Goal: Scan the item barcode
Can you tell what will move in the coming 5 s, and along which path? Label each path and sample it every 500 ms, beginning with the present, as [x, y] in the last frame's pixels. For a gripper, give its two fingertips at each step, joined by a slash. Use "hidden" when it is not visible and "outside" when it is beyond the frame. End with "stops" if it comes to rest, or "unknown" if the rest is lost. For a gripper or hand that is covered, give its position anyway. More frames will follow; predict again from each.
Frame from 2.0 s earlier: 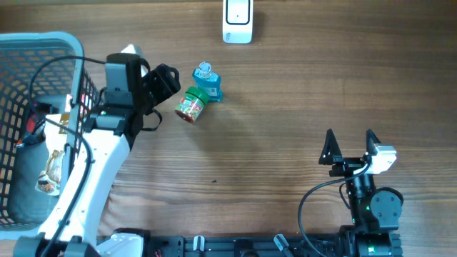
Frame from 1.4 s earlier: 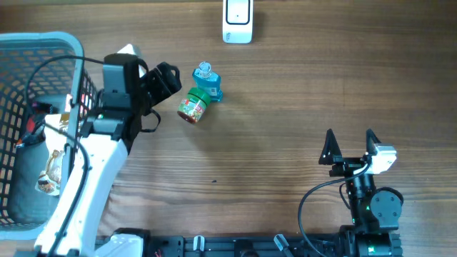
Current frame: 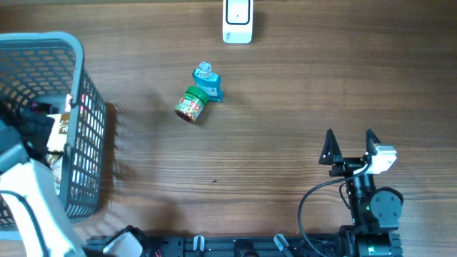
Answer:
white and brown food pouch: [57, 154] [57, 154] [57, 154] [58, 148] [59, 140] [60, 134] [63, 126] [64, 117] [53, 105] [37, 71] [90, 66]
small pink packet: [75, 103] [75, 103] [75, 103] [75, 103] [75, 103] [75, 103] hidden hidden hidden [87, 102] hidden
black and red blister pack: [36, 124] [36, 124] [36, 124] [36, 124] [36, 124] [36, 124] [41, 123] [46, 121] hidden hidden hidden
robot's left gripper: [22, 163]/[36, 125] [33, 201]/[37, 163] [42, 205]/[46, 168] [46, 189]/[50, 155] [54, 184]/[60, 151] [60, 166]/[62, 152] [68, 153]/[68, 153] [53, 137]/[53, 137] [33, 127]/[33, 127] [12, 101]/[12, 101] [52, 86]/[52, 86]

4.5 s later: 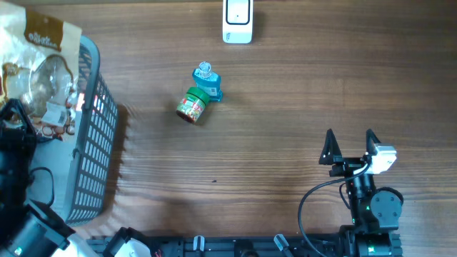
white and brown food pouch: [37, 71] [90, 66] [194, 70] [270, 88] [264, 118] [268, 125] [269, 131] [258, 131] [254, 131] stops
robot's left gripper: [12, 101]/[12, 101] [52, 86]/[52, 86] [150, 77]/[150, 77] [244, 80]/[244, 80] [246, 105]/[246, 105] [254, 113]/[254, 113] [240, 122]/[271, 114] [230, 103]/[263, 95] [208, 99]/[246, 93] [11, 114]/[49, 72] [4, 144]/[16, 100]

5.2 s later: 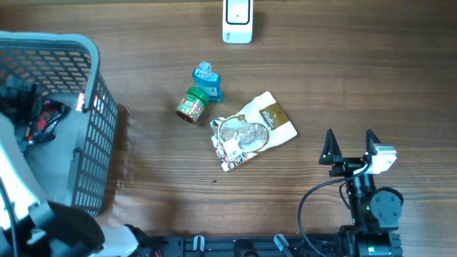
small pink packet: [87, 102] [89, 103] [89, 103] [90, 104] [90, 107] [90, 116] [88, 127] hidden hidden [86, 115] [87, 115]
robot's left gripper: [23, 135]/[35, 96] [63, 132]/[78, 100] [69, 133]/[82, 102] [78, 119]/[92, 92] [76, 128]/[90, 102] [78, 137]/[92, 112] [70, 161]/[82, 131] [73, 154]/[85, 122] [80, 146]/[89, 114] [71, 135]/[80, 101] [81, 135]/[93, 104]

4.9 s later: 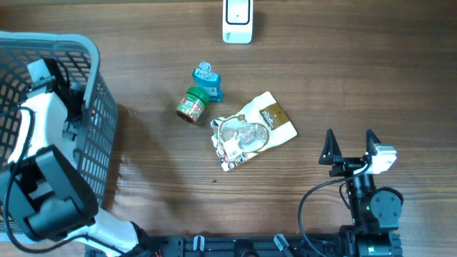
small pink packet: [87, 115] hidden hidden [60, 127] [75, 108] [142, 84] [244, 80] hidden hidden hidden [294, 110]
robot's left gripper: [80, 133]/[92, 102] [83, 136]/[94, 110] [86, 136]/[93, 121] [62, 141]/[67, 125] [58, 109]/[61, 93] [156, 73]/[165, 64] [238, 91]/[251, 86] [239, 79]/[253, 73] [247, 85]/[259, 81] [267, 102]/[282, 100] [266, 104]/[299, 103]

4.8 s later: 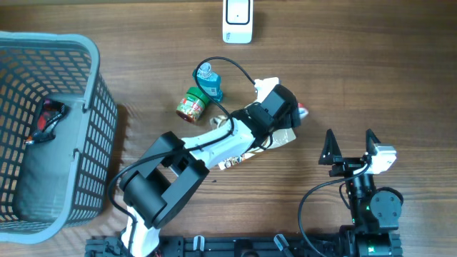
robot's left gripper: [267, 110]/[296, 108] [222, 78]/[264, 74] [6, 126]/[46, 88] outside [6, 118]/[49, 128] [12, 118]/[45, 128] [22, 121]/[56, 128] [33, 124]/[60, 129] [36, 122]/[55, 126] [39, 125]/[40, 125] [42, 129]/[42, 129]

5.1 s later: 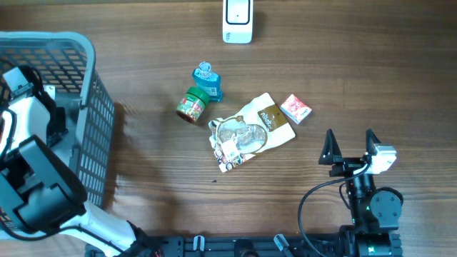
black and red blister pack: [47, 128] [37, 124] [27, 120] [66, 99] [136, 84] [204, 96] [210, 76] [216, 47] [222, 13] hidden hidden
robot's left gripper: [45, 130]/[45, 130] [50, 109]/[51, 109] [31, 116]/[31, 116] [73, 108]/[73, 108] [131, 78]/[131, 78] [197, 92]/[197, 92] [205, 83]/[205, 84] [200, 37]/[200, 37] [221, 8]/[221, 8] outside outside

